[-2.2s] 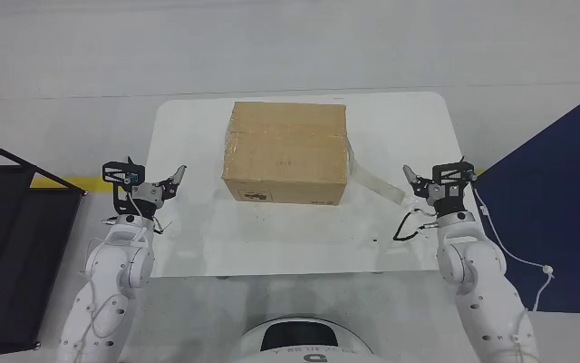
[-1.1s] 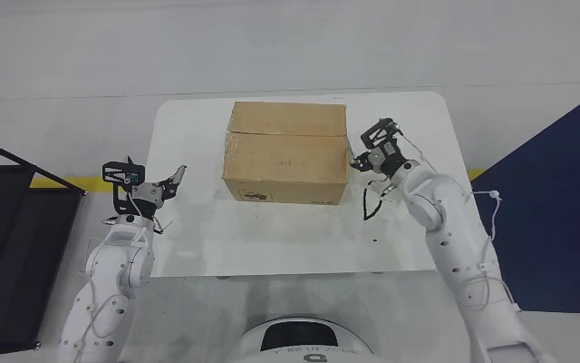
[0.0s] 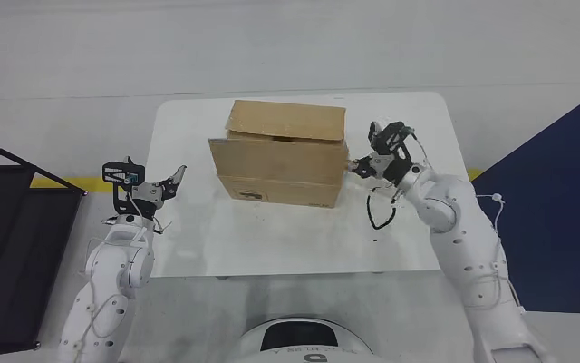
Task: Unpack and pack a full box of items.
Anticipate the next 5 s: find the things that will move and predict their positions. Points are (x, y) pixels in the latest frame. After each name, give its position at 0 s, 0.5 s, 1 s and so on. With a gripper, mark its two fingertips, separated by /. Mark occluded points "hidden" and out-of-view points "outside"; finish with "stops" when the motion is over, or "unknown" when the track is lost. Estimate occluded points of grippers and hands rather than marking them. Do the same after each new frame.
cardboard box: (283, 155) (282, 161) (282, 161) (282, 161) (283, 164) (284, 168) (284, 184) (276, 182) (270, 181) stops
silver metal cylinder part: hidden (285, 167) (285, 167) (285, 167) hidden hidden hidden (280, 183) (275, 182) stops
robot's left gripper: (128, 160)/(187, 169) (128, 160)/(187, 169) (113, 118)/(180, 131) (188, 126)/(237, 154) (230, 117)/(269, 161) (262, 132)/(283, 180) (266, 147)/(289, 200) (229, 108)/(264, 154) (176, 59)/(240, 99) (87, 137)/(152, 151) (85, 146)/(148, 157)
robot's right gripper: (333, 161)/(368, 125) (342, 196)/(370, 157) (360, 196)/(394, 158) (357, 185)/(402, 151) (373, 184)/(418, 157) (392, 190)/(434, 167) (392, 189)/(433, 164) (390, 186)/(431, 160) (390, 181)/(435, 158) (362, 167)/(414, 137) (311, 168)/(351, 127)

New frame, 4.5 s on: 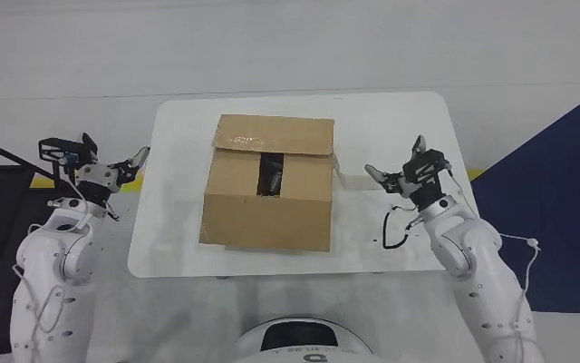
cardboard box: (270, 181) (270, 178) (270, 175) (270, 173) (269, 173) (266, 172) (263, 172) (262, 172) (262, 171) (266, 171) (269, 170)
robot's left gripper: (87, 137)/(152, 151) (85, 146)/(148, 157) (85, 146)/(148, 157) (85, 146)/(148, 157) (85, 146)/(148, 157) (85, 146)/(148, 157) (84, 146)/(147, 157) (25, 147)/(100, 152) (112, 88)/(181, 128) (219, 105)/(249, 156) (252, 123)/(276, 170)
robot's right gripper: (362, 167)/(414, 137) (311, 168)/(351, 127) (308, 121)/(359, 89) (300, 105)/(344, 74) (272, 153)/(297, 108) (233, 162)/(263, 112) (195, 153)/(228, 104) (177, 156)/(209, 110) (285, 121)/(352, 92) (357, 163)/(412, 146) (337, 173)/(383, 153)

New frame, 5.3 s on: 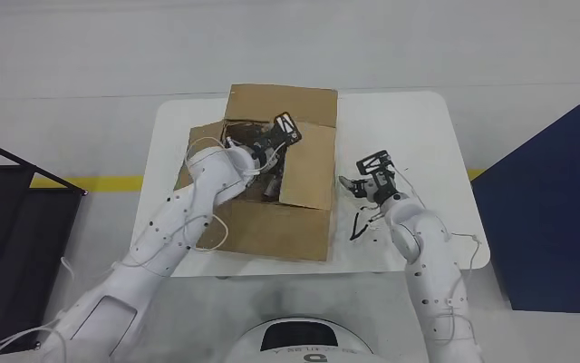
robot's left gripper: (268, 124)/(295, 169) (301, 101)/(333, 152) (332, 101)/(358, 152) (210, 55)/(274, 93) (110, 109)/(174, 117) stops
robot's right gripper: (337, 179)/(382, 157) (360, 180)/(403, 163) (444, 185)/(486, 180) (376, 161)/(423, 134) (353, 162)/(398, 130) (289, 175)/(322, 128) (262, 184)/(284, 145) (270, 182)/(278, 171) (271, 180)/(283, 165) (274, 178)/(275, 177) (270, 167)/(271, 166)

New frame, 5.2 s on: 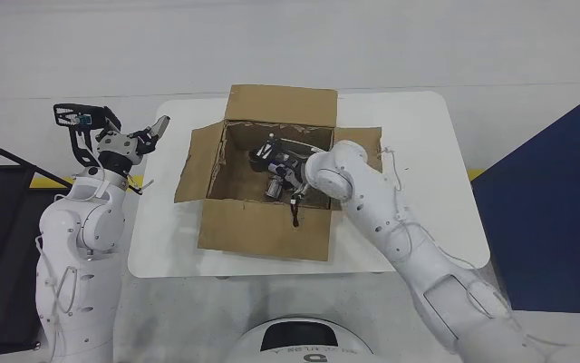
blue spray can: (285, 171) (285, 170) (284, 170) (284, 170) (283, 170) (282, 172) (278, 176) stops
silver metal cylinder part: (275, 187) (273, 186) (270, 185) (272, 184) (272, 185) (272, 187) (267, 190) (261, 192) stops
small metal bracket: (293, 186) (293, 186) (293, 186) (293, 186) (291, 188) (287, 192) (281, 197) stops
robot's right gripper: (279, 175)/(280, 174) (276, 178)/(280, 172) (277, 176)/(278, 175) (272, 169)/(273, 168) (267, 184)/(277, 165) (262, 199)/(275, 165) (260, 200)/(274, 161) (258, 187)/(266, 166) (257, 186)/(270, 158) (263, 183)/(276, 159) (268, 184)/(276, 168)

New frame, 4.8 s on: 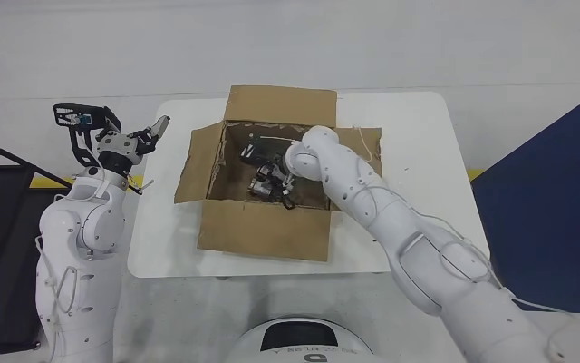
blue spray can: (273, 177) (274, 176) (275, 176) (275, 175) (275, 173) (270, 166) (308, 169) (373, 177) (424, 185) (417, 189) (413, 192)
robot's right gripper: (266, 184)/(275, 166) (268, 166)/(270, 164) (281, 172)/(284, 167) (273, 176)/(285, 160) (270, 181)/(283, 166) (263, 165)/(271, 156) (290, 142)/(304, 132) (400, 152)/(417, 150) (414, 186)/(426, 187) (407, 189)/(419, 190) (401, 192)/(425, 196)

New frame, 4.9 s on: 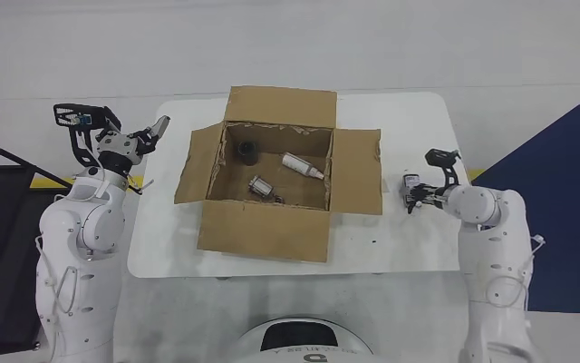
silver metal cylinder part: (261, 186) (261, 186) (261, 186) (261, 186) (261, 186) (261, 186) (261, 186) (261, 186) (261, 186) (264, 181) (267, 173)
robot's right gripper: (403, 192)/(421, 195) (401, 188)/(431, 191) (401, 186)/(440, 191) (414, 164)/(457, 165) (356, 149)/(403, 111) (346, 150)/(389, 109) (265, 187)/(288, 133) (243, 199)/(268, 157) (251, 195)/(275, 160) (262, 197)/(273, 181) (254, 159)/(261, 152)

